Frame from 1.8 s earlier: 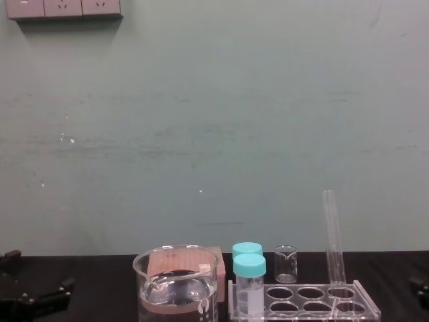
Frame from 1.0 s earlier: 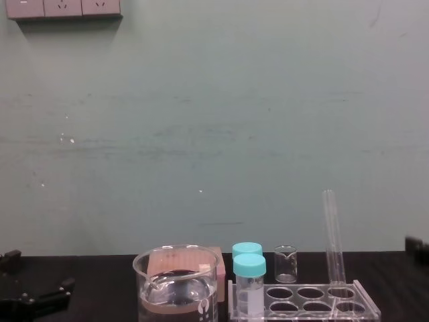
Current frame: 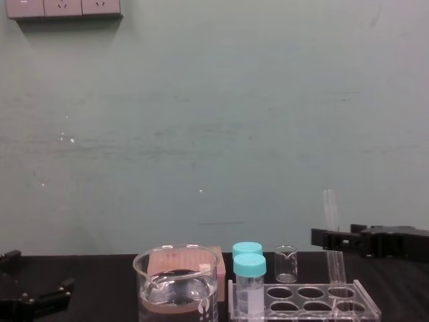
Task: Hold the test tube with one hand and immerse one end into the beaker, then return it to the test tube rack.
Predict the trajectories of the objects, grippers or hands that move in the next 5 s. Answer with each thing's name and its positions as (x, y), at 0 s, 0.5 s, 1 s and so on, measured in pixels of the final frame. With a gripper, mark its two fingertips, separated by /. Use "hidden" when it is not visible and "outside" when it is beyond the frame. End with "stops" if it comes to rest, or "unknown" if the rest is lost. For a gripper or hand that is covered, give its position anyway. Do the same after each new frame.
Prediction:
clear glass test tube: (336, 260) (336, 260) (336, 260) (334, 257) (332, 255) (334, 250) (337, 221) (343, 160) (355, 128) (358, 135) (357, 138)
right gripper: (314, 237)/(353, 231) (300, 237)/(337, 229) (303, 235)/(334, 230) (306, 232)/(329, 228) (309, 228)/(324, 225) (312, 222)/(323, 219) (315, 190)/(327, 187) (325, 126)/(337, 124) (338, 96)/(350, 95) (340, 103)/(352, 101) (339, 106)/(351, 105)

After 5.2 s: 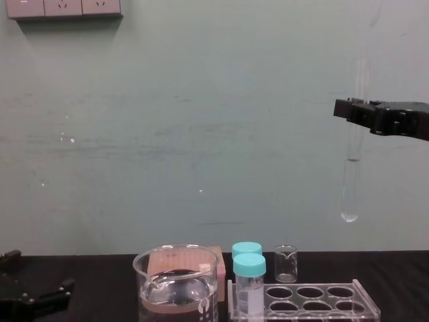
clear glass test tube: (356, 140) (356, 142) (355, 144) (335, 149) (245, 129) (198, 145) (178, 174) (181, 205) (184, 228) (184, 235) (183, 233)
right gripper: (338, 108)/(350, 107) (338, 110)/(350, 109) (337, 112)/(349, 111) (317, 118)/(329, 116) (225, 95)/(239, 94) (178, 110)/(190, 108) (158, 139)/(170, 137) (161, 171)/(172, 168) (163, 196)/(174, 192) stops

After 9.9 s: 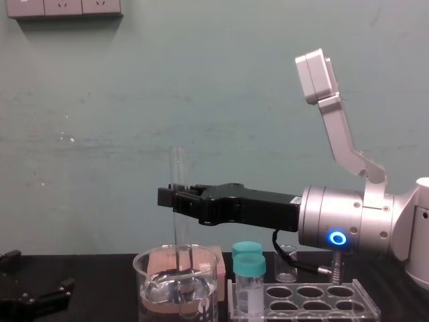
clear glass test tube: (182, 232) (181, 232) (182, 204) (199, 130) (270, 118) (327, 145) (342, 203) (339, 218) (336, 233) (337, 243) (338, 249)
right gripper: (161, 197)/(172, 193) (160, 197)/(171, 193) (160, 169)/(171, 166) (180, 99)/(192, 96) (253, 86)/(265, 84) (309, 112)/(322, 109) (323, 171)/(334, 168) (319, 184)/(331, 181) (316, 202)/(327, 199) (317, 213)/(328, 209) (318, 221)/(329, 217)

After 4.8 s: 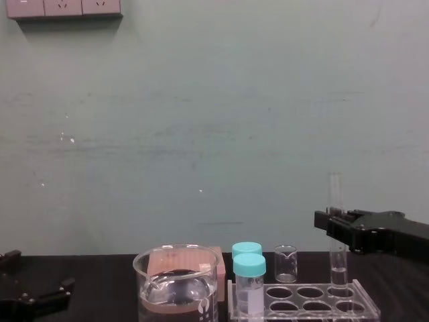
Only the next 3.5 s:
clear glass test tube: (338, 248) (338, 251) (338, 254) (338, 256) (332, 258) (328, 260) stops
right gripper: (318, 219)/(329, 215) (318, 224)/(329, 220) (318, 228)/(329, 224) (318, 232)/(329, 228) (311, 234)/(335, 225) (310, 224)/(345, 212) (343, 188)/(381, 178) (400, 232)/(428, 223)

